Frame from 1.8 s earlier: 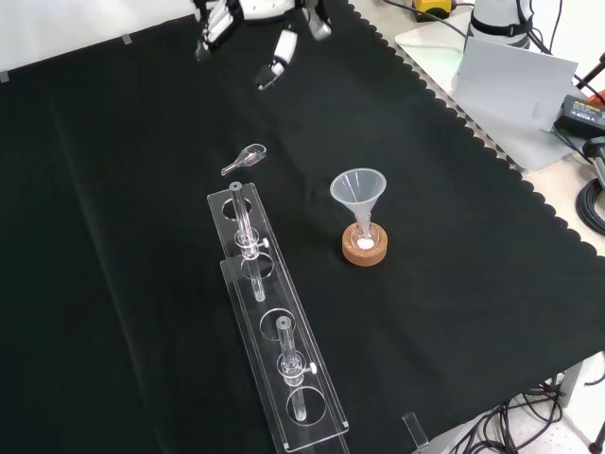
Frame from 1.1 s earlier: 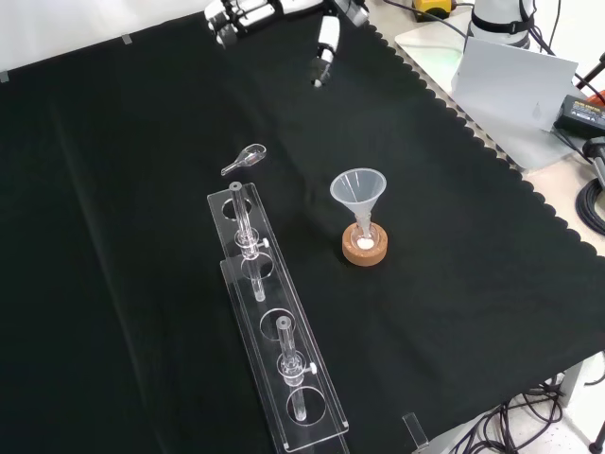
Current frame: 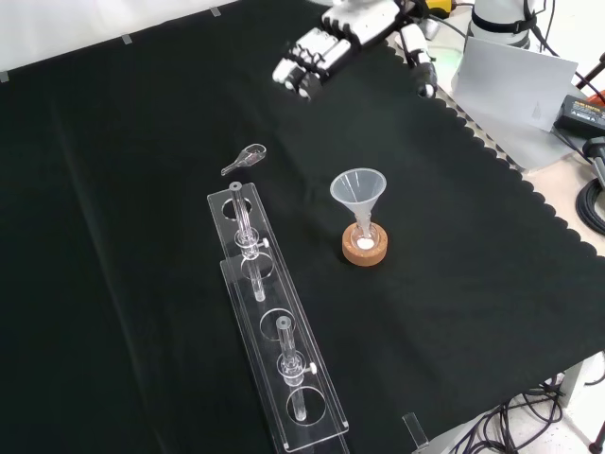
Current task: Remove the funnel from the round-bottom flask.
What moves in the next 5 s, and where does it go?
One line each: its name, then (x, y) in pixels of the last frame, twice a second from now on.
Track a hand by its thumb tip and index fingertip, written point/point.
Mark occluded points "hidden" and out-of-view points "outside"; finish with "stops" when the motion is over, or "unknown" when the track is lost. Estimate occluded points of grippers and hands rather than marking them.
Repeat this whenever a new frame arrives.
white five-fingered robot hand: (427, 95)/(308, 96) (442, 121)/(327, 129) (433, 151)/(324, 151) (424, 172)/(320, 170) (416, 187)/(315, 186) (425, 197)/(326, 200) (440, 202)/(341, 208) (448, 205)/(350, 213) (455, 207)/(357, 216) (461, 208)/(365, 219) (446, 199)/(348, 206)

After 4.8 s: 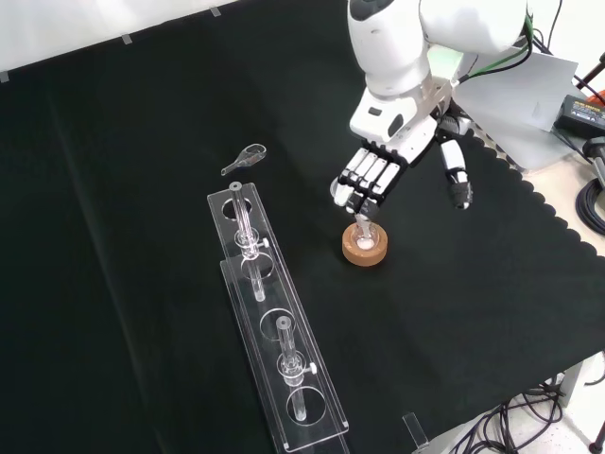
white five-fingered robot hand: (463, 206)/(366, 218) (421, 191)/(324, 193) (378, 178)/(283, 172) (378, 178)/(285, 173) (389, 183)/(296, 181) (407, 189)/(311, 191) (399, 187)/(304, 186) (384, 182)/(290, 179) (430, 198)/(334, 207) (409, 193)/(313, 198) (395, 190)/(300, 192)

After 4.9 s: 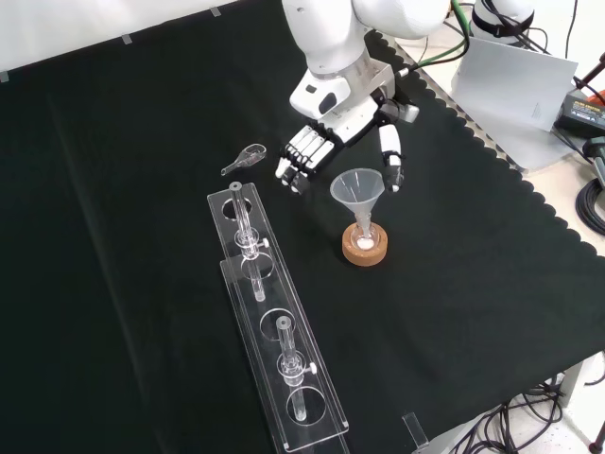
white five-fingered robot hand: (394, 190)/(299, 192) (398, 190)/(302, 193) (398, 193)/(304, 197) (404, 201)/(311, 206) (406, 201)/(312, 207) (407, 203)/(315, 208) (409, 206)/(319, 212) (409, 207)/(323, 215) (409, 209)/(328, 218) (407, 210)/(332, 220) (405, 210)/(335, 220)

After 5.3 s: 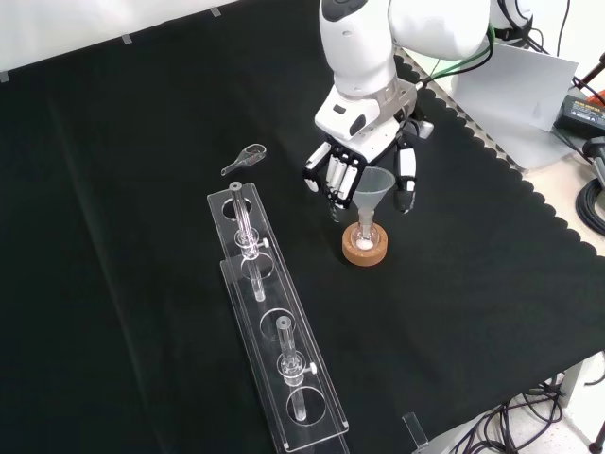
white five-fingered robot hand: (404, 211)/(337, 220) (406, 208)/(333, 218) (409, 203)/(330, 211) (414, 199)/(329, 203) (425, 195)/(339, 193) (423, 197)/(339, 193) (421, 199)/(339, 192) (419, 201)/(338, 192) (414, 204)/(334, 194) (410, 208)/(335, 198) (403, 207)/(334, 201)

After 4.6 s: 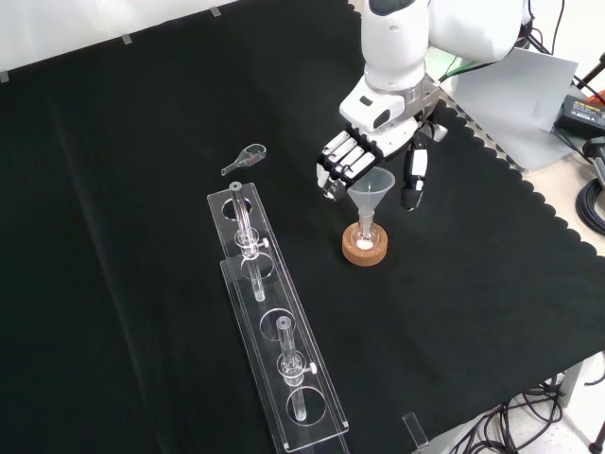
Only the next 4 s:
translucent plastic funnel: (368, 194) (368, 194) (368, 194) (366, 193) (368, 190) (370, 187) (371, 183) (374, 176) (376, 170)
white five-fingered robot hand: (409, 208)/(336, 199) (401, 207)/(333, 201) (392, 206)/(331, 203) (388, 204)/(330, 203) (387, 203)/(331, 200) (388, 201)/(333, 197) (389, 198)/(334, 194) (392, 191)/(337, 187) (394, 185)/(340, 183)

